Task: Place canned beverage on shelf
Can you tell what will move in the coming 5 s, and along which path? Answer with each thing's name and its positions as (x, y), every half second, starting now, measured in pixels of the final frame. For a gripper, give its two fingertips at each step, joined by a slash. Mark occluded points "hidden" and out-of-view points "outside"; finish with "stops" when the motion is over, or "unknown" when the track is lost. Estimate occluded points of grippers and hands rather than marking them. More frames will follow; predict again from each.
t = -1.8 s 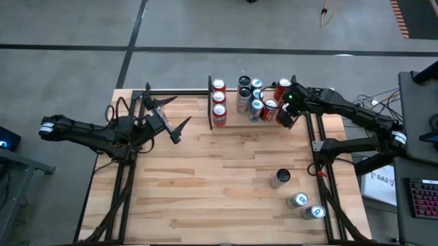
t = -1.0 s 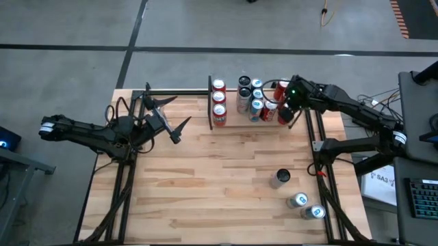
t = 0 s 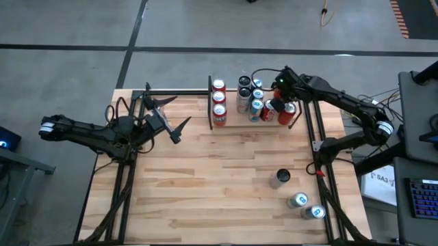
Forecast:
robot's left gripper: (178, 97)/(191, 116) (178, 97)/(191, 116) (178, 97)/(191, 116) (178, 97)/(191, 116) (177, 104)/(190, 119) (157, 99)/(172, 110) (149, 98)/(164, 108) (148, 102)/(162, 111) (152, 105)/(163, 111) (157, 110)/(165, 116) (182, 135)/(187, 145)
robot's right gripper: (284, 94)/(284, 94) (287, 95)/(287, 94) (289, 95)/(290, 94) (275, 80)/(275, 80) (262, 94)/(262, 94) (257, 101)/(257, 101) (257, 101)/(257, 101) (257, 101)/(257, 101) (257, 101)/(257, 101) (257, 103)/(257, 102) (255, 107)/(255, 107)

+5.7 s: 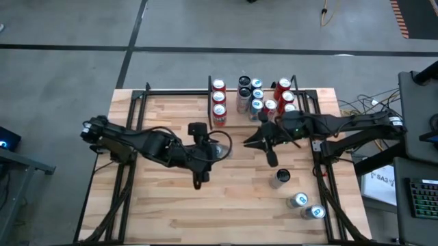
silver can with blue-marked lid: (220, 151) (223, 147) (227, 144) (230, 140) (231, 139) (233, 139) (233, 139) (233, 139) (233, 139) (233, 139) (233, 134)
robot's left gripper: (218, 141)/(218, 155) (221, 137)/(222, 150) (224, 136)/(224, 150) (223, 133)/(224, 152) (215, 131)/(218, 150) (219, 138)/(222, 156) (225, 133)/(231, 150) (231, 134)/(237, 150) (232, 134)/(236, 145) (228, 134)/(232, 144) (227, 131)/(232, 143)
robot's right gripper: (244, 145)/(243, 143) (233, 156)/(231, 141) (225, 156)/(223, 140) (232, 147)/(232, 137) (236, 144)/(237, 134) (230, 145)/(230, 134) (229, 144)/(230, 133) (229, 145)/(230, 134) (229, 147)/(230, 131) (229, 144)/(231, 127) (230, 138)/(231, 126)

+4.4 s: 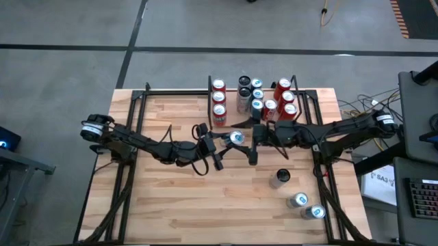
silver can with blue-marked lid: (233, 139) (232, 136) (237, 126) (236, 117) (234, 115) (235, 116) (235, 115) stops
robot's left gripper: (229, 134)/(233, 145) (227, 132)/(232, 143) (226, 130)/(232, 144) (215, 120)/(221, 135) (190, 108)/(198, 122) (179, 104)/(187, 118) stops
robot's right gripper: (229, 144)/(231, 127) (230, 140)/(232, 125) (234, 131)/(236, 119) (233, 118)/(236, 108) (229, 118)/(233, 109) (230, 116)/(235, 109) (231, 113)/(238, 106) (229, 111)/(237, 102) (241, 111)/(245, 104) (247, 107)/(247, 107) (240, 109)/(240, 109)

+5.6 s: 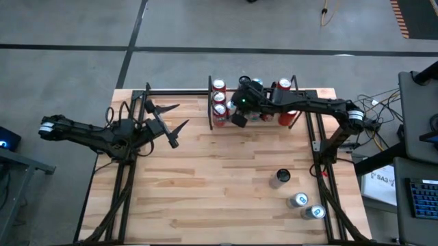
robot's right gripper: (238, 103)/(238, 103) (231, 104)/(231, 104) (231, 102)/(231, 102) (234, 102)/(234, 102) (236, 105)/(236, 105) (232, 99)/(232, 99) (231, 102)/(231, 102) (232, 103)/(232, 103) (239, 104)/(239, 104) (236, 102)/(236, 102) (227, 96)/(227, 96)

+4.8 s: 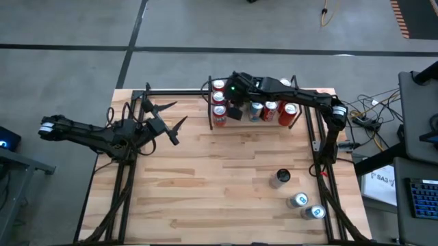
robot's left gripper: (178, 102)/(187, 115) (178, 102)/(187, 115) (178, 102)/(187, 115) (178, 103)/(187, 115) (178, 103)/(187, 115) (178, 103)/(187, 115) (178, 103)/(187, 115) (178, 103)/(187, 116) (178, 103)/(187, 116) (177, 102)/(187, 115) (197, 113)/(198, 120)
robot's right gripper: (233, 98)/(233, 98) (228, 98)/(228, 98) (228, 96)/(228, 96) (228, 101)/(228, 101) (228, 103)/(228, 103) (231, 103)/(231, 103) (235, 105)/(235, 105) (234, 100)/(234, 100) (233, 106)/(233, 106) (233, 105)/(233, 105) (243, 108)/(243, 108)

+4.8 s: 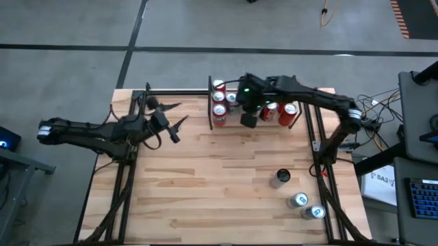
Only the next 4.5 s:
robot's left gripper: (181, 104)/(187, 114) (217, 107)/(217, 108) (232, 106)/(232, 106) (233, 105)/(233, 105) (231, 100)/(231, 100) (232, 94)/(232, 94) (231, 94)/(231, 94) (234, 104)/(234, 104) (233, 98)/(233, 98) (227, 87)/(227, 87)
robot's right gripper: (242, 109)/(242, 109) (246, 107)/(247, 107) (252, 106)/(252, 106) (252, 106)/(252, 106) (251, 105)/(251, 105) (251, 105)/(251, 105) (251, 106)/(251, 106) (251, 106)/(251, 106) (251, 106)/(251, 106) (250, 98)/(250, 98)

